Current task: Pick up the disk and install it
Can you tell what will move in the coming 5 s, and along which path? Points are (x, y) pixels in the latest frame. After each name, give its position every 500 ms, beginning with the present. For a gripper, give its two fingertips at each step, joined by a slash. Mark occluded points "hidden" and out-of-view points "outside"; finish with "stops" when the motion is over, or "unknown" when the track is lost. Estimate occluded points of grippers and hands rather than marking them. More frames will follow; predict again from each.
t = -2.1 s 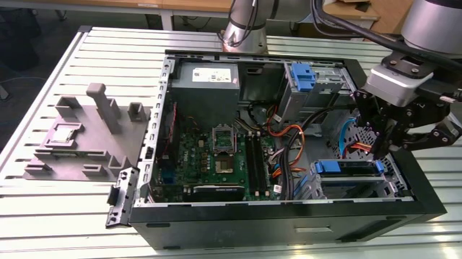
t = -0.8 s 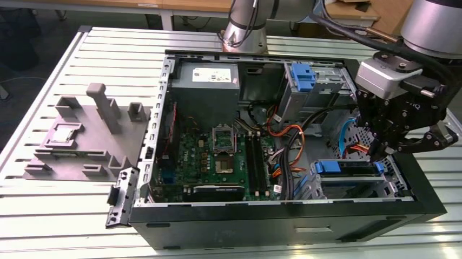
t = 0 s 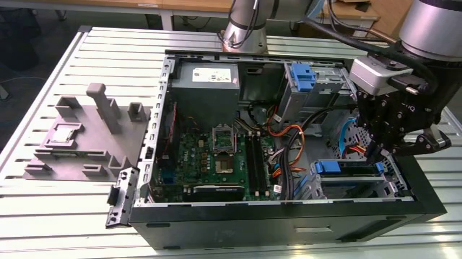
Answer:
gripper: (373, 156)/(377, 159) (371, 158)/(374, 161) (369, 156)/(371, 159) stops

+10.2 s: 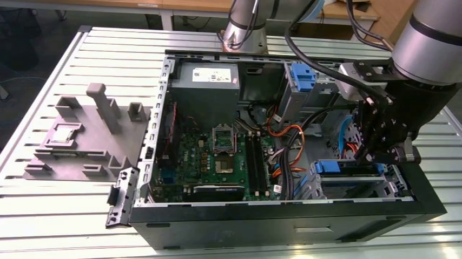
gripper: (363, 159)/(364, 163) (363, 159)/(365, 162) (364, 156)/(367, 163) (365, 154)/(368, 162) (366, 158)/(366, 158) (366, 158)/(366, 158) (366, 158)/(366, 158) (366, 158)/(366, 158) (365, 157)/(365, 157) (365, 156)/(365, 156) (367, 150)/(368, 150)

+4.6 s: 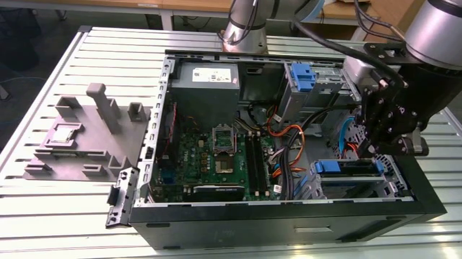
gripper: (365, 155)/(365, 155) (368, 149)/(368, 149) (373, 142)/(373, 142) (373, 137)/(373, 137) (369, 128)/(369, 128) (368, 121)/(368, 121) (365, 115)/(365, 115) (362, 113)/(362, 113) (362, 113)/(362, 113) (359, 110)/(363, 115) (357, 106)/(362, 114)

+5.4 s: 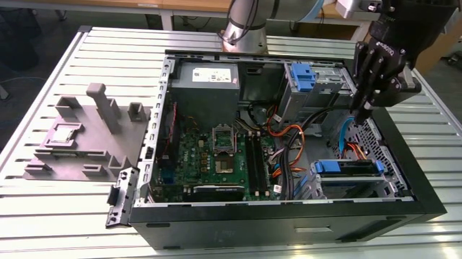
gripper: (356, 109)/(361, 117) (356, 113)/(361, 120) (356, 116)/(361, 124) (357, 122)/(358, 124) (357, 123)/(359, 125) (357, 123)/(359, 125) (356, 122)/(360, 127) (359, 122)/(362, 127) (359, 125)/(361, 127) (353, 126)/(355, 129) (353, 129)/(354, 131)

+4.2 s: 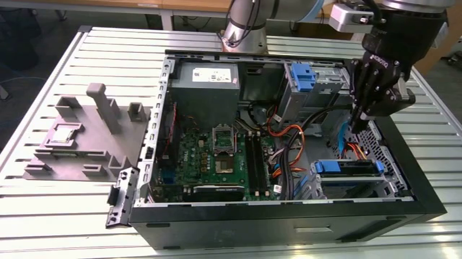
gripper: (356, 126)/(358, 128) (352, 127)/(354, 130) (353, 129)/(354, 132) (354, 133)/(356, 135) (355, 136)/(356, 139) (354, 138)/(355, 140) (353, 140)/(355, 143) stops

